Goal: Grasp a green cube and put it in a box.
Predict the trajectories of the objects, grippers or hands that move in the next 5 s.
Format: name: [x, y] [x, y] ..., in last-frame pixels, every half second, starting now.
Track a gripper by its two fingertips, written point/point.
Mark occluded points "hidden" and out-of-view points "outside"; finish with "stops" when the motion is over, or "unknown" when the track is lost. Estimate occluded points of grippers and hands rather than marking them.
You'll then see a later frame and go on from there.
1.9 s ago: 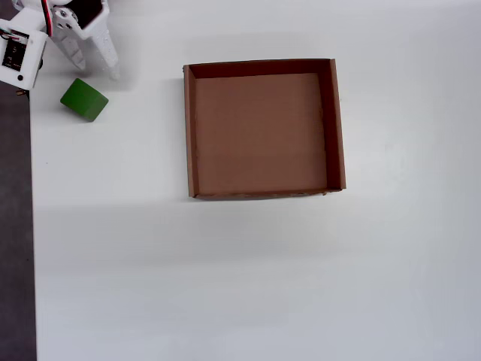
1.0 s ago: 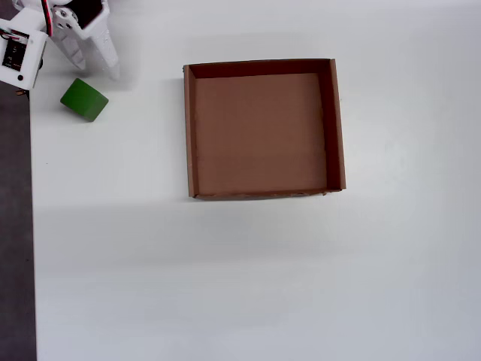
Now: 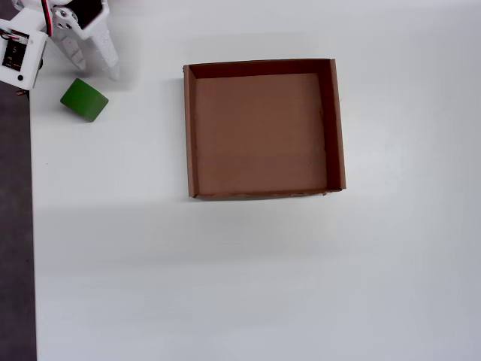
gripper: [86, 61]/[96, 70] [84, 72]/[94, 81] [77, 55]/[88, 65] [67, 64]/[77, 75] [59, 75]/[74, 95] [66, 86]/[81, 105] [62, 90]/[77, 109] [61, 96]/[76, 115] [65, 99]/[79, 116] [65, 101]/[75, 114] [68, 104]/[78, 116]

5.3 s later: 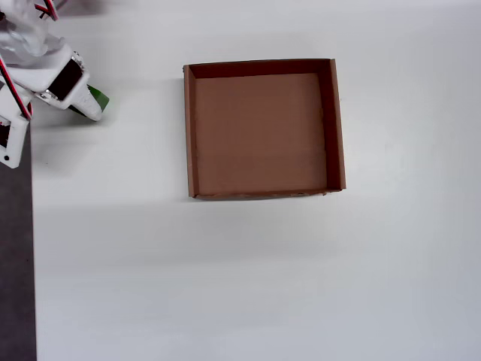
green cube: [86, 99] [88, 98] [94, 99] [134, 91] [162, 84] hidden [224, 92] [226, 99] stops
gripper: [68, 104]/[75, 113] [69, 104]/[74, 111] [75, 101]/[81, 107] [107, 111]/[115, 115] [169, 87]/[179, 89] [205, 94]/[215, 94] [211, 105]/[220, 105] [215, 112]/[224, 112] [216, 112]/[230, 113] [116, 111]/[129, 118] [80, 70]/[88, 79]

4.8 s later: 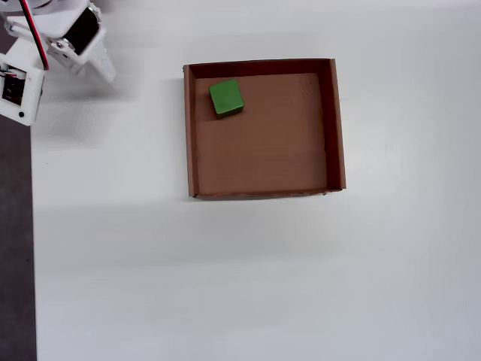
gripper: [82, 79]/[91, 88] [77, 62]/[84, 71] stops

